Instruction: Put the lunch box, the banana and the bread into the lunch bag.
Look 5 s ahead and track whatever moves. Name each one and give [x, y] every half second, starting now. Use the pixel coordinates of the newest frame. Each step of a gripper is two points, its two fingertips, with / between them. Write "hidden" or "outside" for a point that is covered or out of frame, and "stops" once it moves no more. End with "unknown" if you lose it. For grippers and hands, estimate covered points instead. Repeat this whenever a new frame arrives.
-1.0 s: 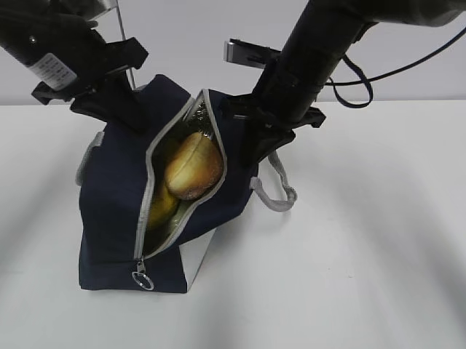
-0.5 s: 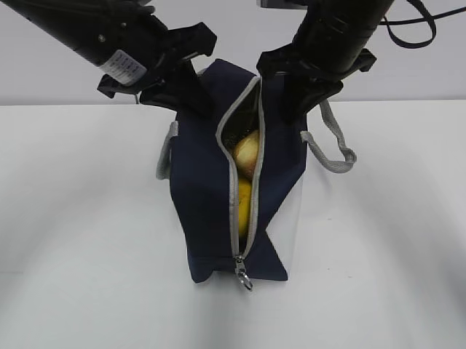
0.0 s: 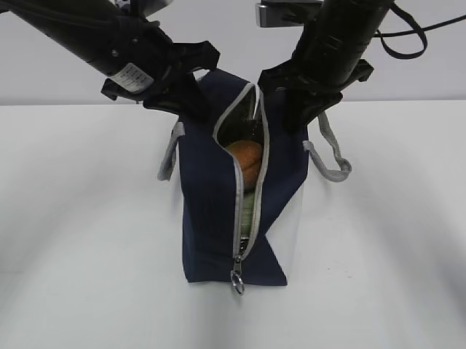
robot's left gripper: [213, 114]/[213, 114] [197, 115]/[225, 108] [159, 64]/[197, 57] [113, 123]/[152, 122] [78, 133]/[116, 137] [69, 142]/[107, 149] [66, 147]/[104, 154] [62, 152]/[99, 161] [62, 153]/[99, 162] stops
robot's right gripper: [287, 130]/[289, 129] [272, 124]/[300, 118] [303, 69]/[338, 66] [365, 142]/[401, 135] [367, 314]/[391, 286] [331, 311]/[351, 280] [271, 336]/[283, 300] [240, 335]/[250, 303] [233, 327]/[240, 301] [231, 313]/[239, 289] [236, 291]/[237, 288]

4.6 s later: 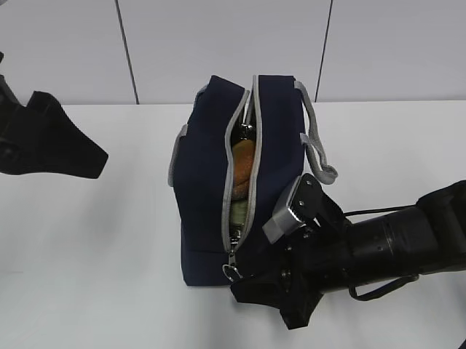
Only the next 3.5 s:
navy lunch bag: [239, 181] [239, 181] [239, 182] [238, 178] [238, 175] [237, 171] [237, 166] [237, 161]
robot's left gripper: [61, 154]/[98, 164] [60, 156]/[98, 166] [60, 157]/[97, 167] [60, 157]/[97, 167] [65, 157]/[102, 167] [71, 157]/[107, 165] [72, 156]/[107, 166] [104, 124]/[139, 125]
robot's right gripper: [231, 309]/[238, 288] [237, 293]/[237, 293] [256, 302]/[256, 302] [268, 261]/[268, 261] [247, 175]/[247, 175] [249, 131]/[249, 131] [251, 86]/[251, 86] [242, 81]/[242, 81]

